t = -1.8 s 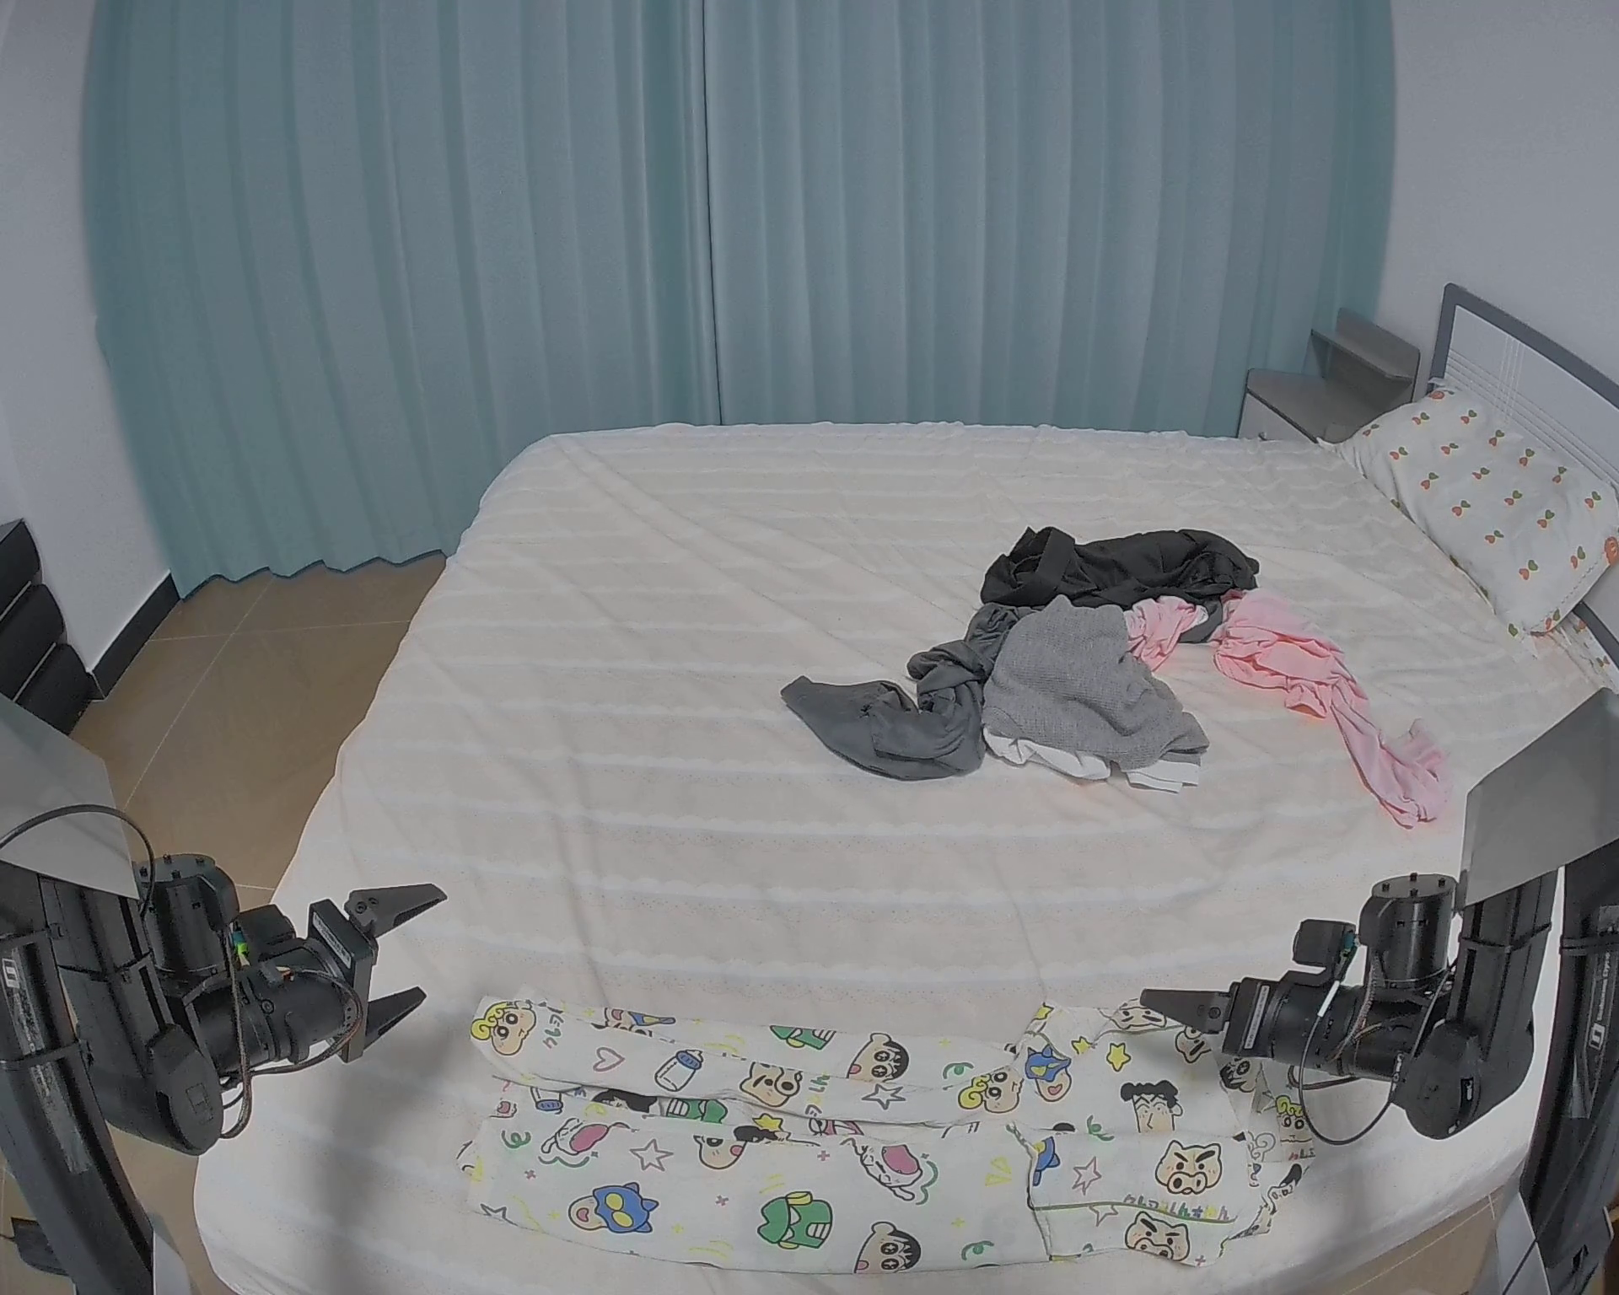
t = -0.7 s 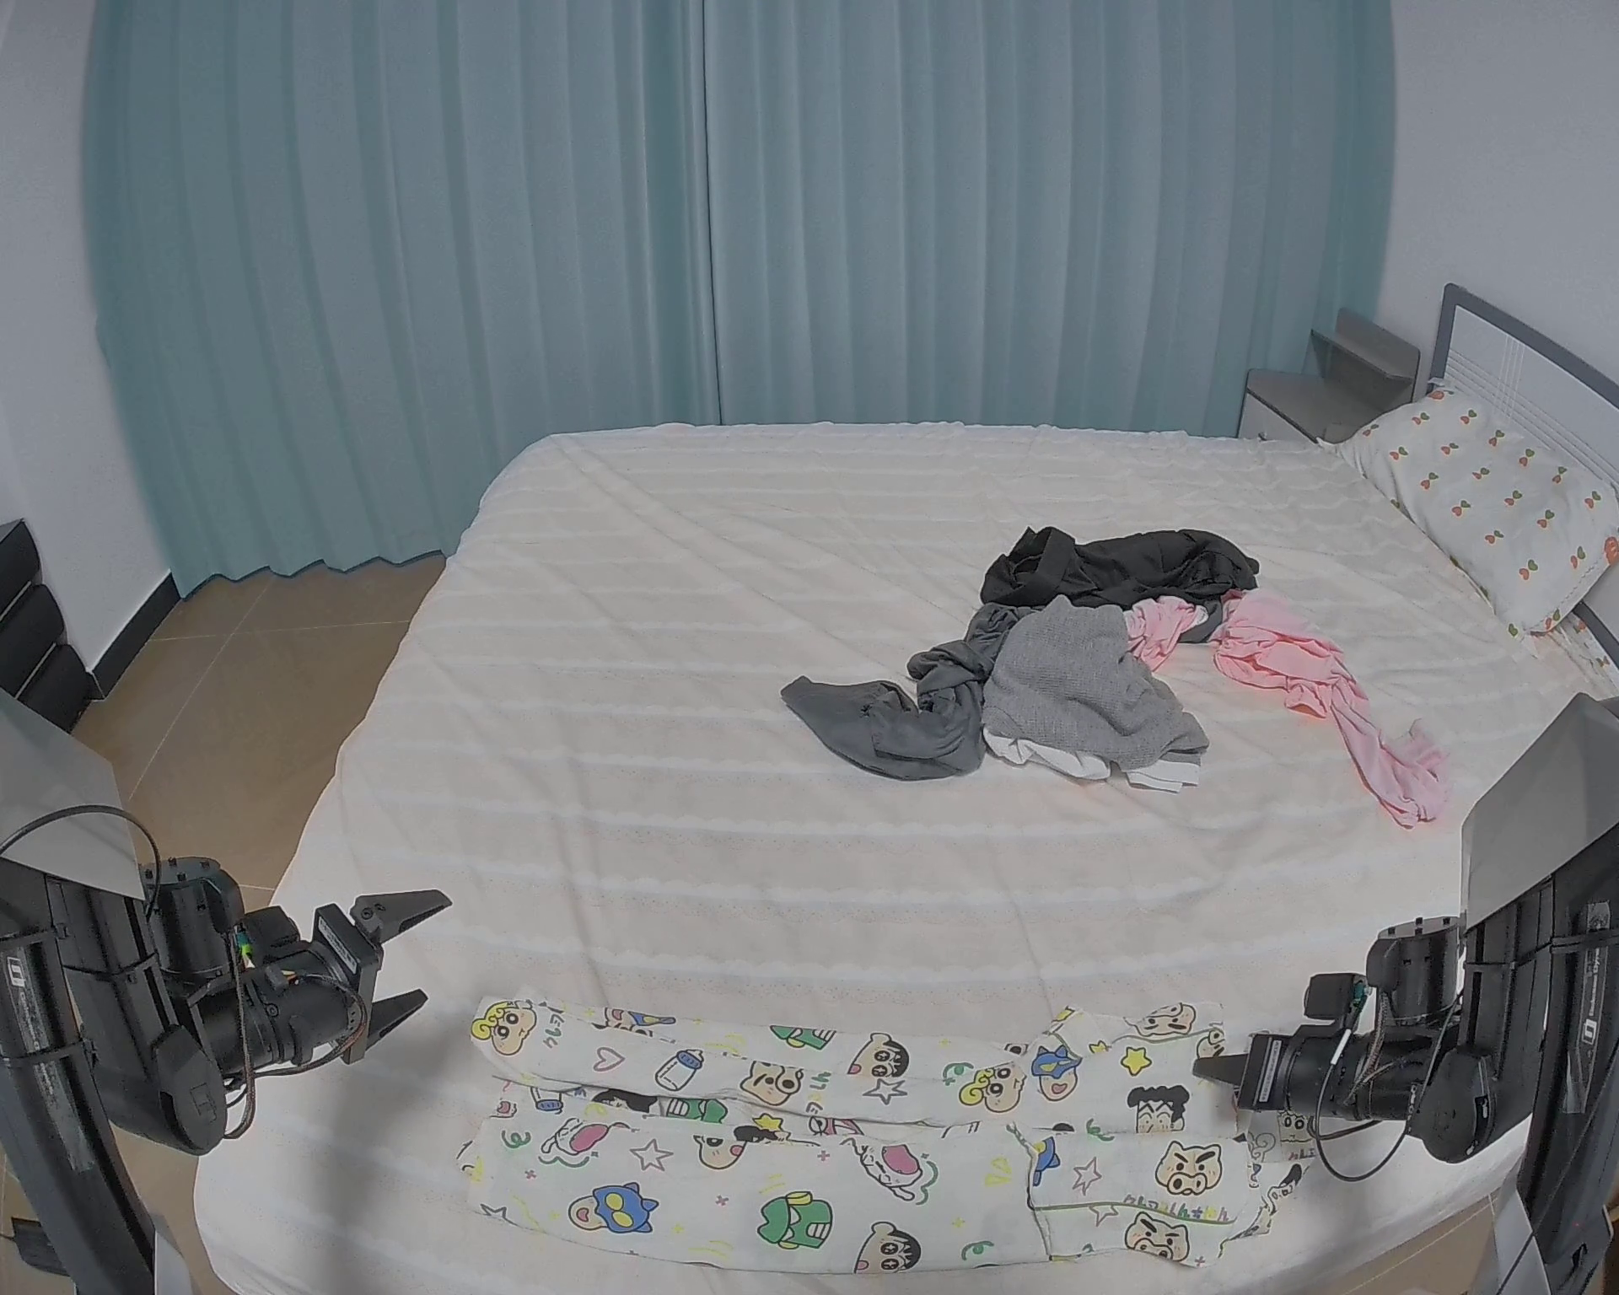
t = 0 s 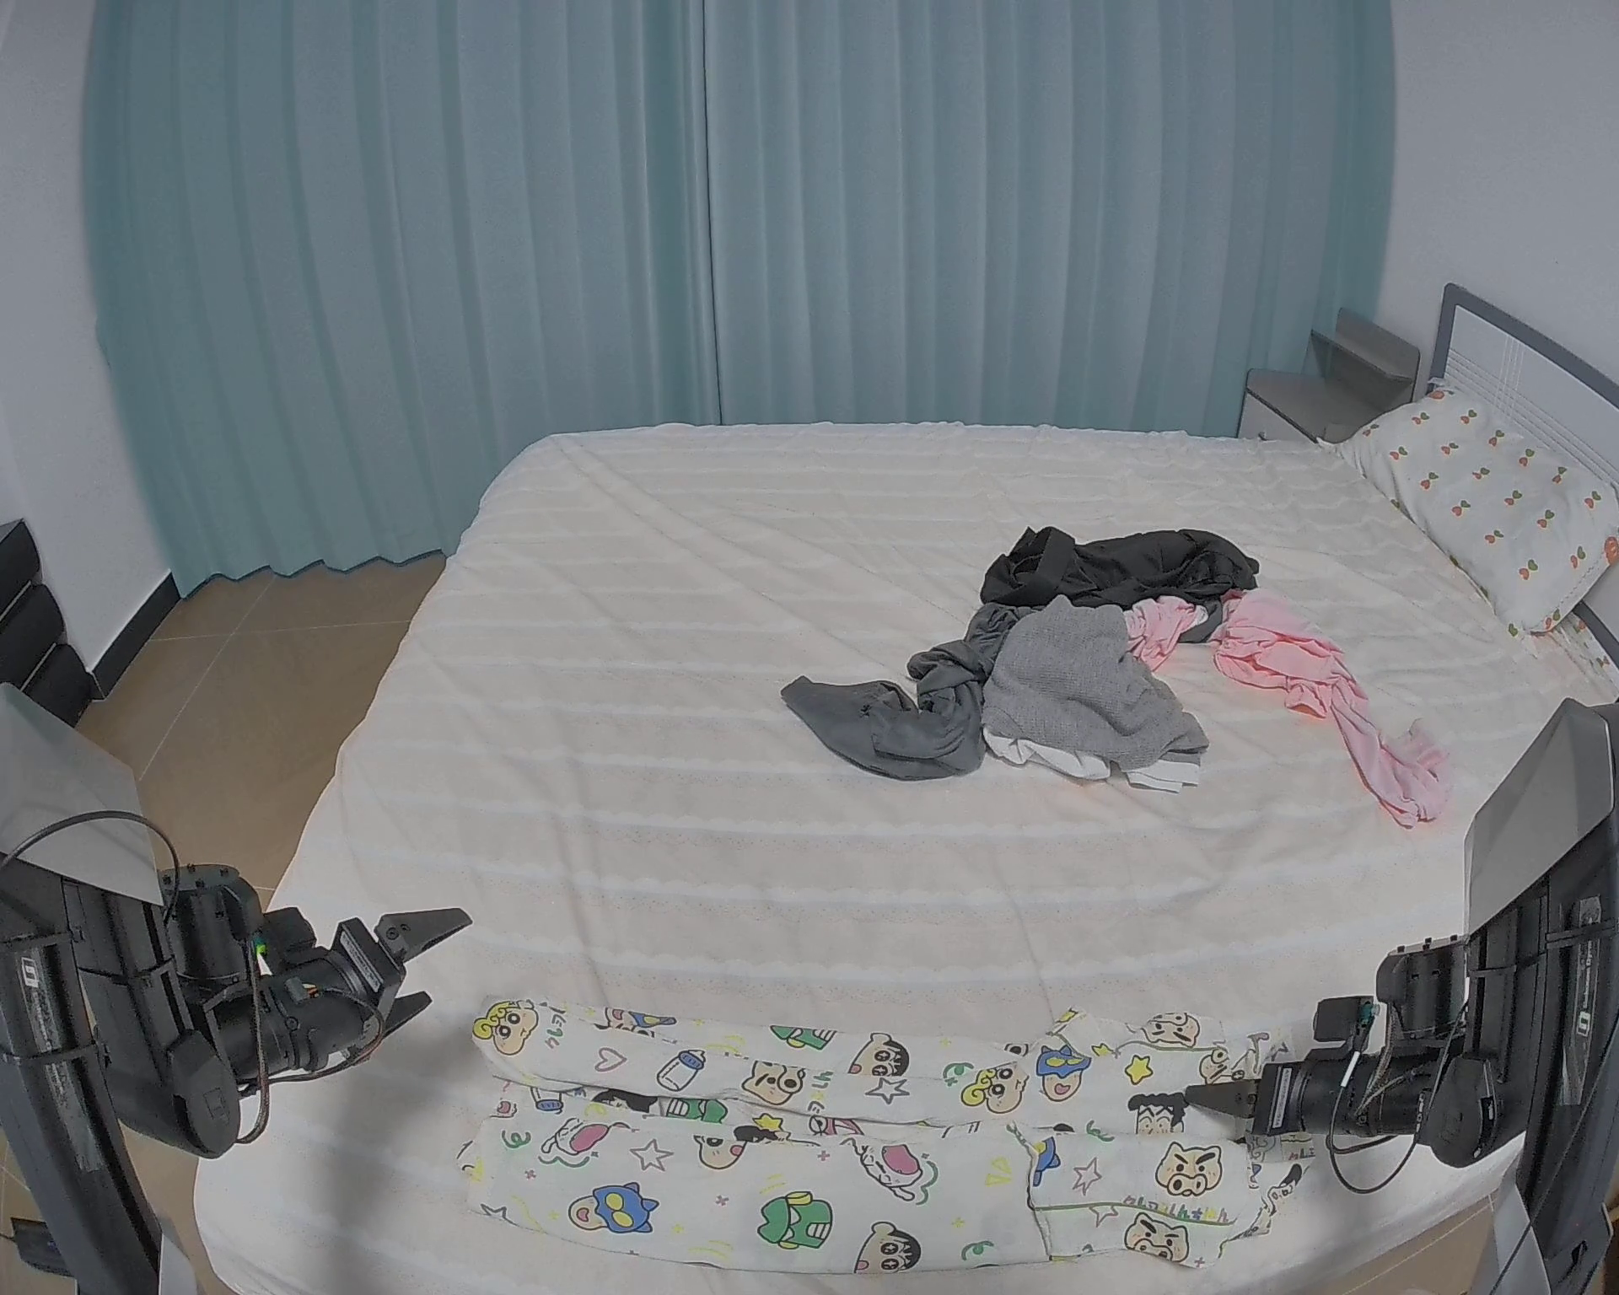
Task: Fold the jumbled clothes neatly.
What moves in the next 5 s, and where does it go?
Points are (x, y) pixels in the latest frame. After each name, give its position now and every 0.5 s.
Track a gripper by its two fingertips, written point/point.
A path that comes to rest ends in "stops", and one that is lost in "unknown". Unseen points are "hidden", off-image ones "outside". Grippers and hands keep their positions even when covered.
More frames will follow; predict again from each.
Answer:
robot's left gripper: (429, 993)/(468, 918) (460, 979)/(525, 934) (479, 999)/(553, 970) (503, 1003)/(534, 994) (511, 981)/(514, 980) (504, 901)/(507, 900) (503, 880)/(507, 879) (506, 922)/(518, 917) (498, 949)/(574, 932) (544, 946)/(548, 946) (521, 947)/(536, 944)
robot's right gripper: (1188, 1092)/(1250, 1087) (1182, 1089)/(1254, 1083) (1177, 1095)/(1249, 1088) (1177, 1096)/(1249, 1089) (1177, 1097)/(1249, 1090) (1175, 1102)/(1248, 1095) (1173, 1108)/(1247, 1102) (1169, 1115)/(1243, 1107) stops

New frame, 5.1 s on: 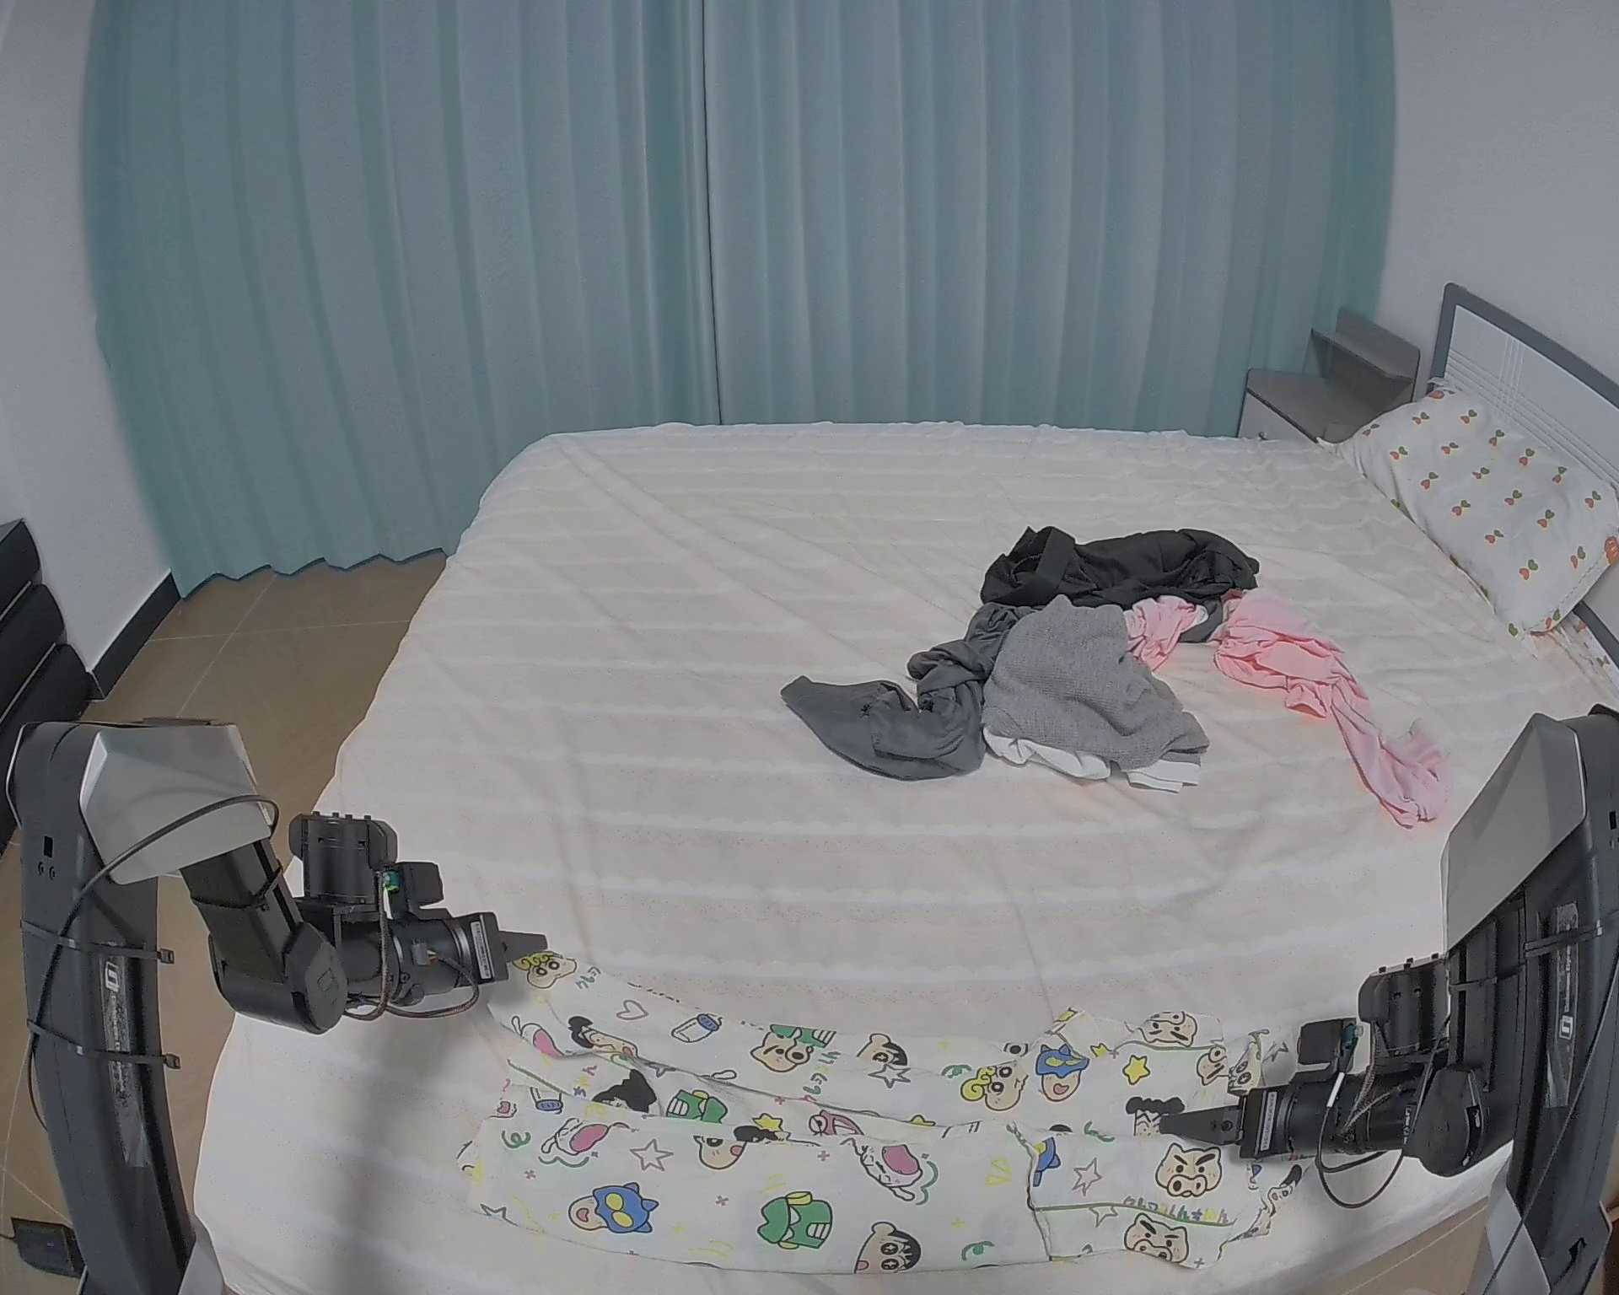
robot's left gripper: (508, 951)/(549, 944) (522, 962)/(588, 956) (537, 955)/(540, 955) (532, 885)/(535, 885) (526, 855)/(529, 855) (505, 952)/(508, 952) (502, 1060)/(505, 1061) (461, 1073)/(538, 1103) (414, 1054)/(488, 1072) (484, 1051)/(571, 1067) (496, 1062)/(589, 1087)
robot's right gripper: (1166, 1123)/(1240, 1114) (1166, 1123)/(1240, 1114) (1166, 1123)/(1240, 1114) (1165, 1127)/(1239, 1118) (1164, 1131)/(1239, 1122) (1164, 1131)/(1238, 1122) (1164, 1127)/(1239, 1116) (1160, 1109)/(1235, 1094) (1173, 1101)/(1248, 1122) (1179, 1084)/(1249, 1113) (1185, 1066)/(1254, 1096)

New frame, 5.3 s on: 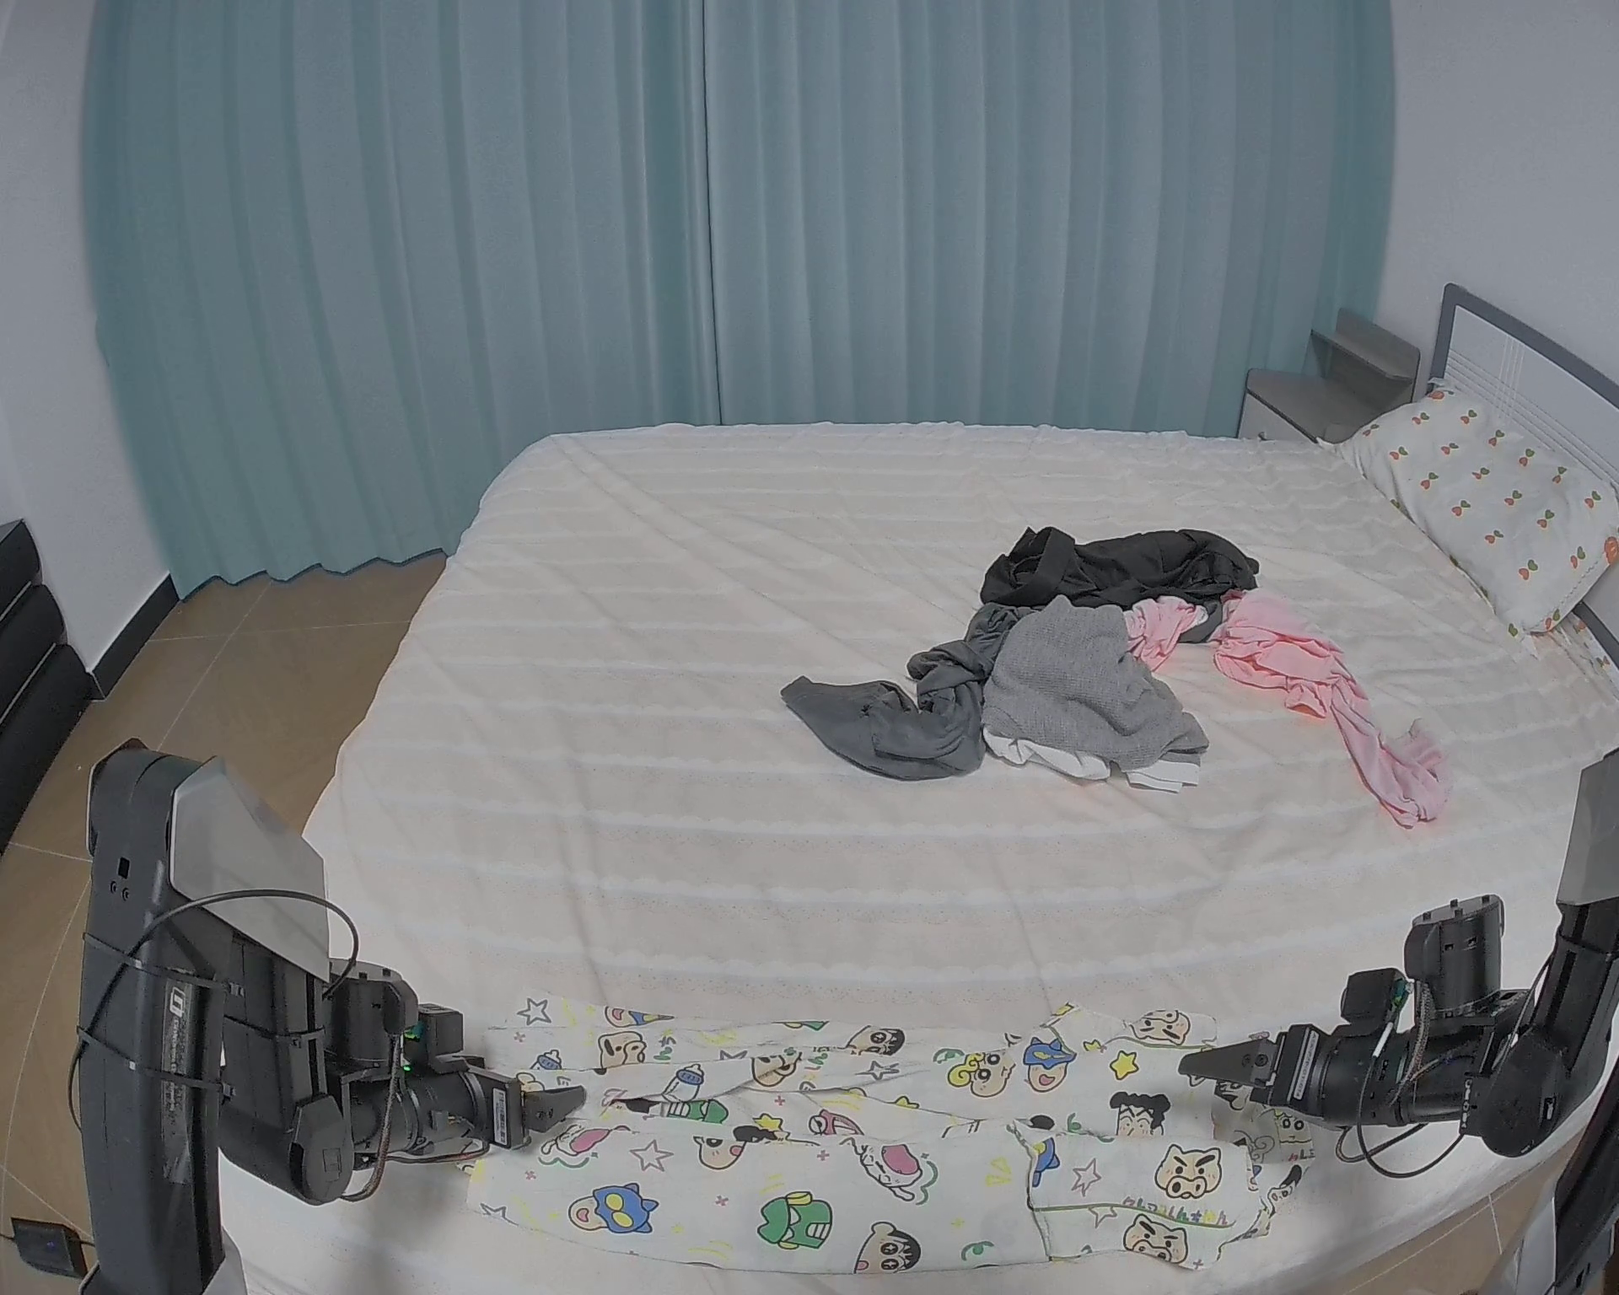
white cartoon-print shirt: (885, 1136) (885, 1136) (882, 1136) (837, 1129) (766, 1118) (715, 1105) (670, 1091) (625, 1077) (663, 1085) (701, 1093) (694, 1074)
robot's left gripper: (479, 1068)/(574, 1095) (520, 1094)/(555, 1105) (523, 1085)/(528, 1086) (468, 1044)/(473, 1044) (372, 982)/(375, 981) (241, 936)/(244, 934) (226, 887)/(229, 885) (425, 906)/(430, 904) (688, 957)/(694, 956) (694, 997)/(809, 959) (597, 999)/(710, 949)

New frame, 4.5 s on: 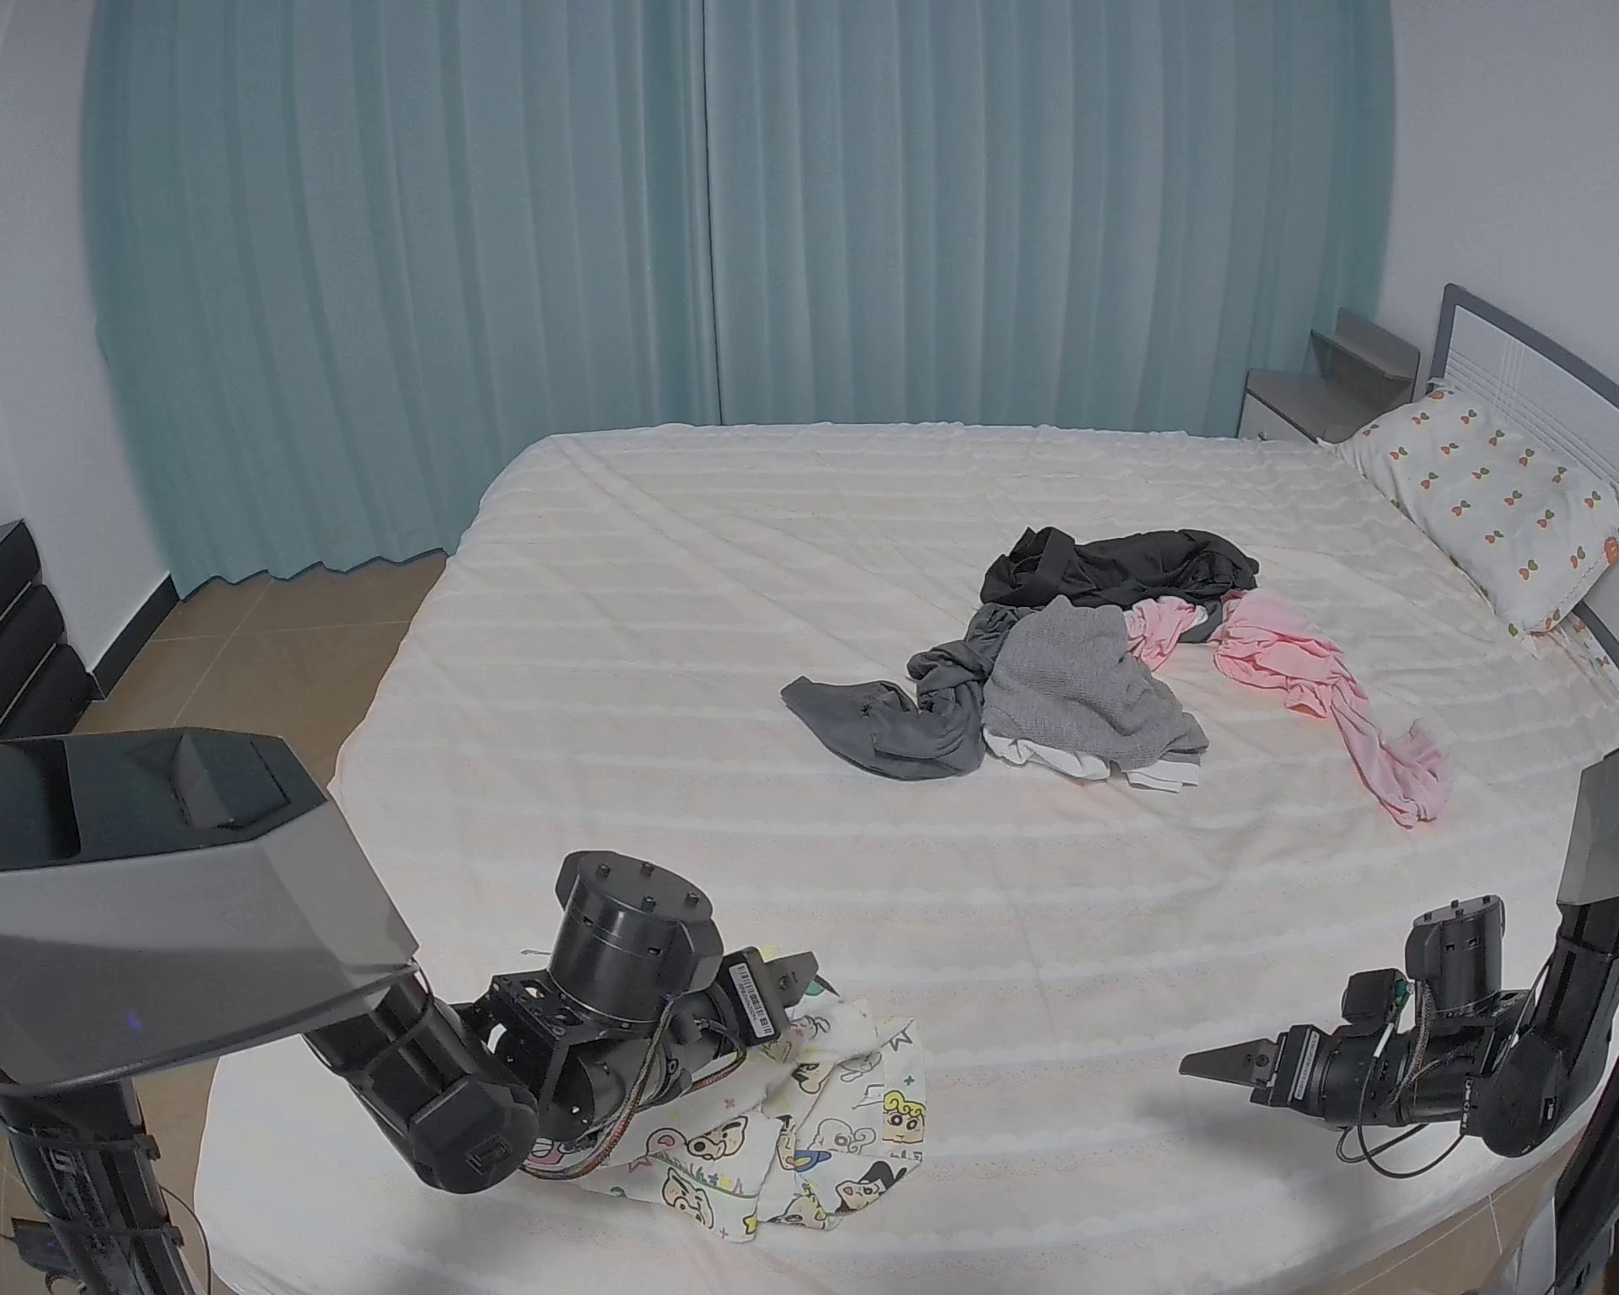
white cartoon-print shirt: (701, 1093) (694, 1074) (688, 1055) (695, 1039) (755, 1037) (784, 1043) (805, 1051) stops
robot's left gripper: (694, 997)/(809, 959) (597, 999)/(710, 949) (538, 1005)/(628, 936) (526, 998)/(609, 924) (509, 977)/(585, 897) (515, 991)/(587, 911) (518, 1006)/(585, 927) stops
robot's right gripper: (1186, 1065)/(1254, 1094) (1177, 1070)/(1247, 1098) (1067, 993)/(1145, 1018) (1044, 996)/(1120, 1023) (1031, 984)/(1109, 1012) (987, 976)/(1063, 1010) (894, 986)/(990, 975) (835, 1045)/(926, 1014) (910, 1047)/(914, 1045) (972, 1135)/(976, 1133) (975, 1141)/(985, 1137)

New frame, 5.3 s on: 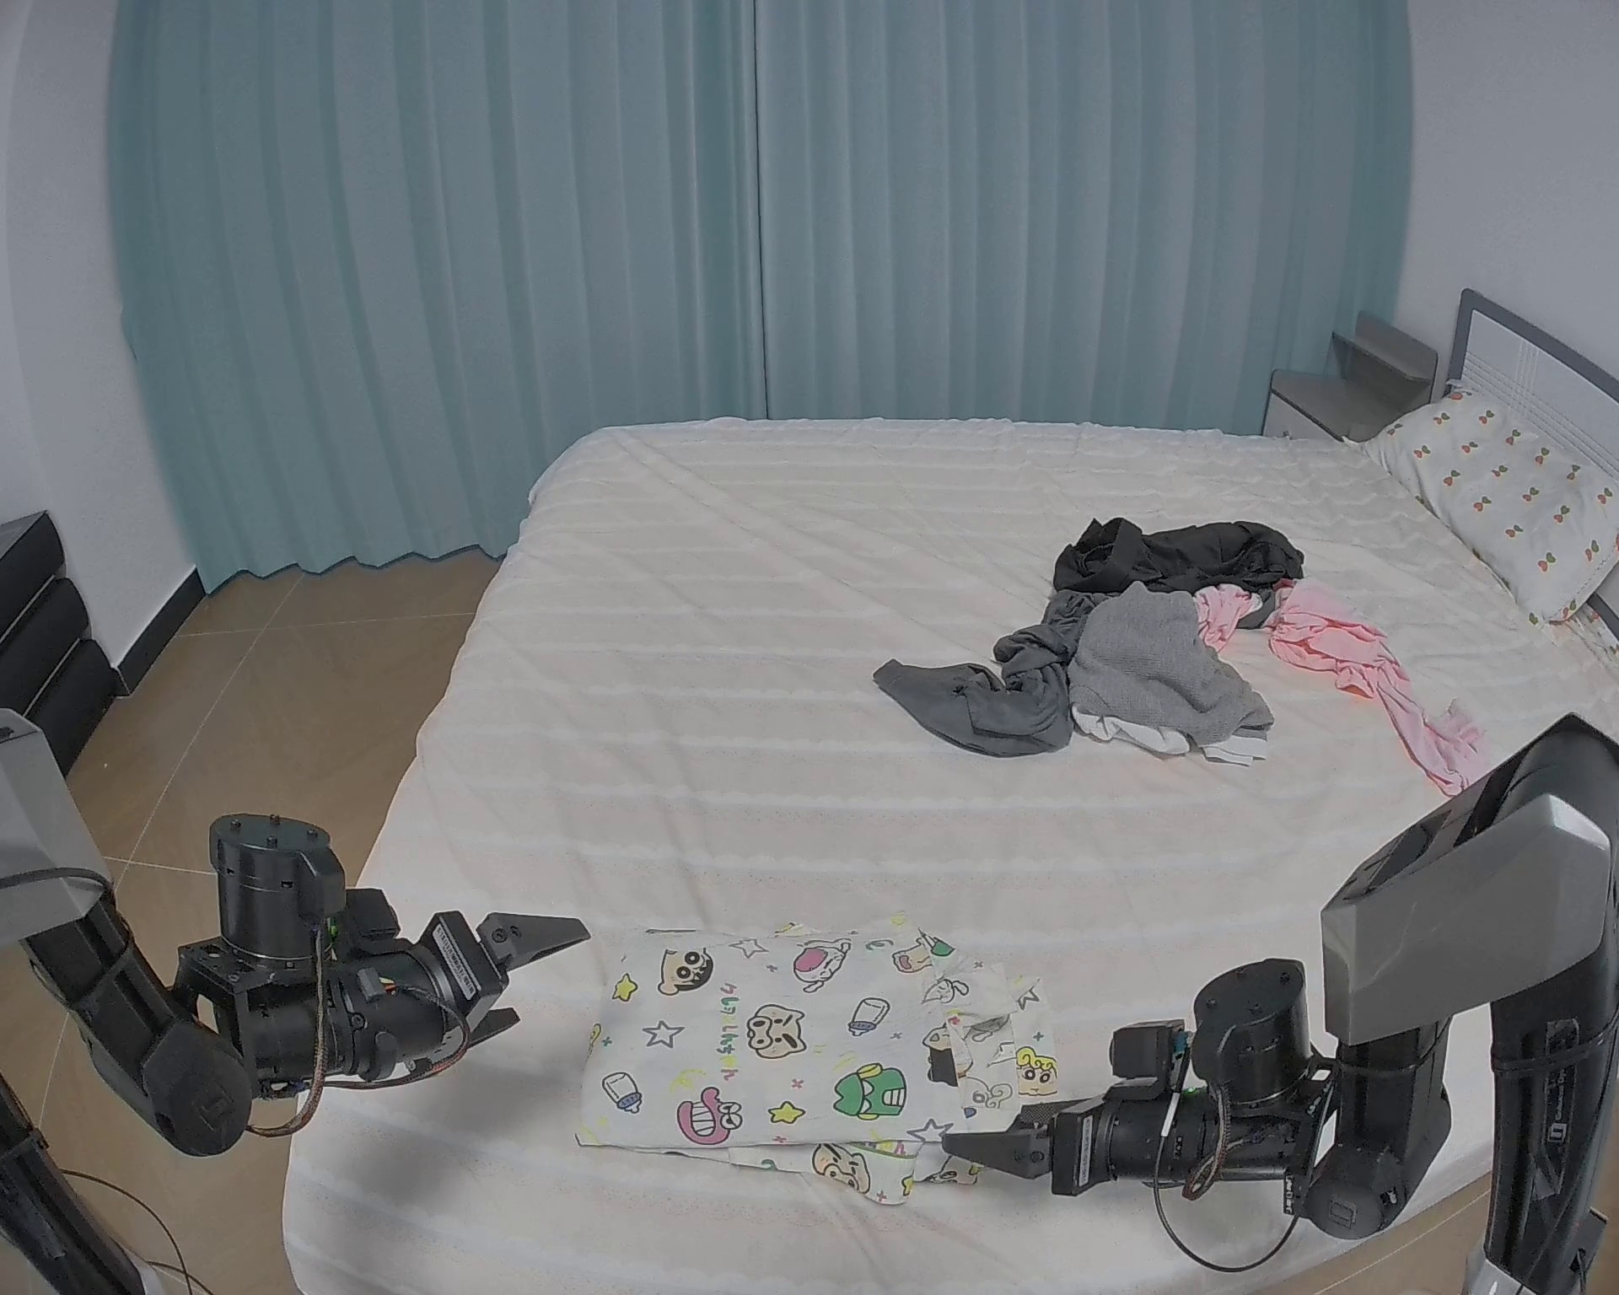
robot's right gripper: (946, 1125)/(1027, 1105) (885, 1020)/(962, 1031) (874, 1015)/(954, 1029) (883, 1026)/(966, 1039) (880, 1045)/(967, 1051) (902, 1035)/(927, 1039) (936, 1030)/(941, 1030) (978, 1029)/(982, 1030) (1023, 1044)/(1027, 1044) (984, 1058)/(1068, 1064) (957, 942)/(1039, 963)

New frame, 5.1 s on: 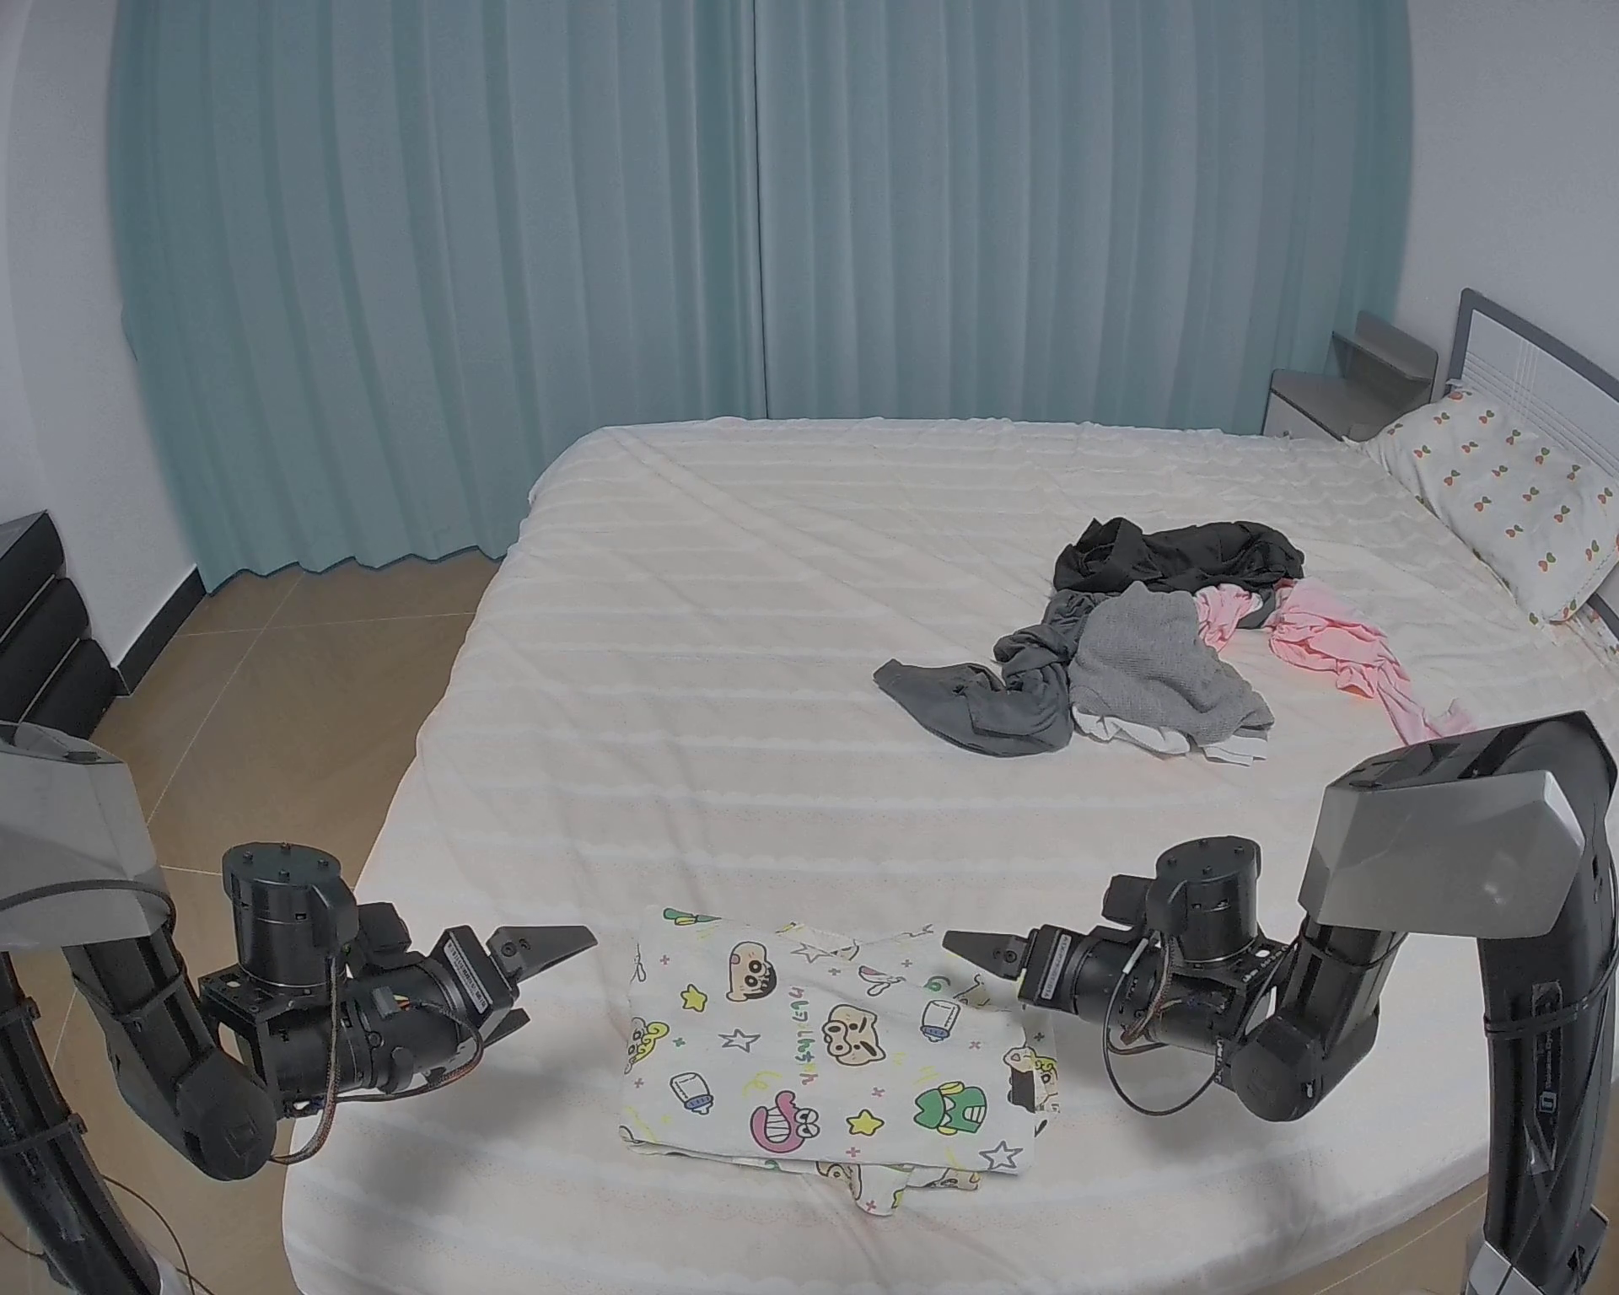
robot's left gripper: (523, 1015)/(588, 942) (524, 1019)/(589, 946) (524, 1019)/(589, 947) (526, 1013)/(592, 942) (553, 984)/(624, 925) (592, 1008)/(682, 986) (630, 1016)/(723, 1011) (663, 1023)/(757, 1024) (707, 1030)/(713, 1030) (726, 1028)/(732, 1027) (726, 1029)/(733, 1028)
robot's right gripper: (947, 934)/(1028, 958) (931, 978)/(1004, 1013) (964, 985)/(967, 986) (996, 961)/(999, 963) (985, 958)/(1062, 989) (981, 1011)/(1066, 1025) (968, 1041)/(1058, 1044) (947, 1037)/(1032, 1039) (971, 1027)/(976, 1026) (981, 1025)/(985, 1025) (987, 1026)/(991, 1026)

